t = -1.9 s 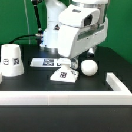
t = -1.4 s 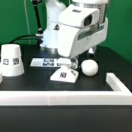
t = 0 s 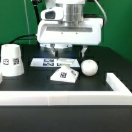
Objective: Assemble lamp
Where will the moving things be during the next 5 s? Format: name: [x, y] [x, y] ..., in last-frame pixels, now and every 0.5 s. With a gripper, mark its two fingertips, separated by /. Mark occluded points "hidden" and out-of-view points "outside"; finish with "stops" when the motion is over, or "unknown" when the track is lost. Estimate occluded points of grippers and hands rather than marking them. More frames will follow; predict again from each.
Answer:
white square lamp base: [65, 72] [65, 72] [65, 72] [65, 72] [65, 72] [68, 74] [77, 79] [86, 82] [93, 83] [101, 85] [102, 85]
gripper: [58, 56]/[79, 57] [57, 58]/[78, 59] [55, 60]/[76, 61] [55, 64]/[75, 64] [58, 64]/[73, 64] [59, 65]/[75, 65] [68, 71]/[85, 71] [73, 74]/[90, 73] [82, 76]/[99, 74] [94, 79]/[112, 77] [91, 80]/[115, 77]

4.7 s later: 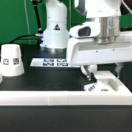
white lamp bulb: [89, 68] [89, 68] [89, 68] [89, 68] [89, 68] [89, 68] [89, 68] [89, 68] [88, 68] [87, 63] [88, 57]
gripper: [94, 79]/[112, 78] [91, 76]/[114, 73] [89, 58]/[110, 56] [85, 62]/[104, 61] [80, 64]/[99, 62] [80, 64]/[99, 63] [79, 66]/[98, 65] [79, 70]/[97, 68] [79, 71]/[95, 70] [78, 68]/[94, 66] [79, 55]/[96, 52]

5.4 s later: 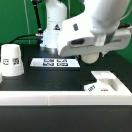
white lamp bulb: [90, 54] [89, 46] [90, 45] [93, 45] [99, 46] [106, 49] [105, 54] [104, 57] stops
gripper: [80, 58]/[98, 56] [79, 47]/[99, 44] [79, 48]/[99, 47] [83, 38]/[105, 38] [91, 44]/[112, 43] [97, 46]/[117, 45] [97, 50]/[117, 49] [95, 54]/[115, 53] [96, 54]/[115, 54] [94, 55]/[117, 54] [94, 48]/[118, 48]

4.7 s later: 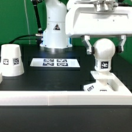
white lamp bulb: [104, 57] [104, 57] [104, 57] [103, 57] [103, 57] [103, 57] [103, 57] [103, 57] [103, 57] [105, 57] [107, 58]
gripper: [94, 54]/[117, 54] [94, 48]/[118, 48] [94, 50]/[117, 49] [92, 54]/[115, 51] [93, 54]/[114, 52] [93, 54]/[114, 52] [92, 53]/[114, 53] [92, 52]/[112, 54] [95, 51]/[109, 55] [100, 51]/[107, 57] [100, 50]/[112, 56]

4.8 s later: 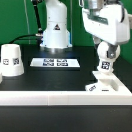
white square lamp base: [103, 85] [103, 85] [103, 85] [103, 85] [103, 85] [103, 85] [103, 85] [103, 85] [101, 85] stops
white lamp bulb: [107, 58] [107, 58] [107, 58] [107, 58] [107, 58] [107, 58] [107, 58] [107, 58] [105, 58] stops
gripper: [100, 50]/[109, 57] [99, 51]/[118, 55] [96, 52]/[121, 54] [96, 54]/[122, 52] [97, 55]/[118, 51] [103, 57]/[112, 52] [108, 59]/[110, 52] [108, 58]/[108, 53] [102, 58]/[109, 53] [97, 57]/[112, 54] [95, 56]/[115, 55]

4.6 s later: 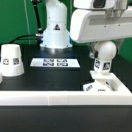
white square lamp base: [100, 85] [101, 85] [102, 85] stops
gripper: [96, 57]/[112, 54] [95, 56]/[115, 56] [95, 55]/[117, 57] [97, 55]/[116, 58] [101, 54]/[112, 59] [103, 54]/[111, 60] [100, 54]/[118, 59] [97, 55]/[121, 58] [94, 58]/[120, 56] [94, 59]/[117, 56] [100, 59]/[115, 54]

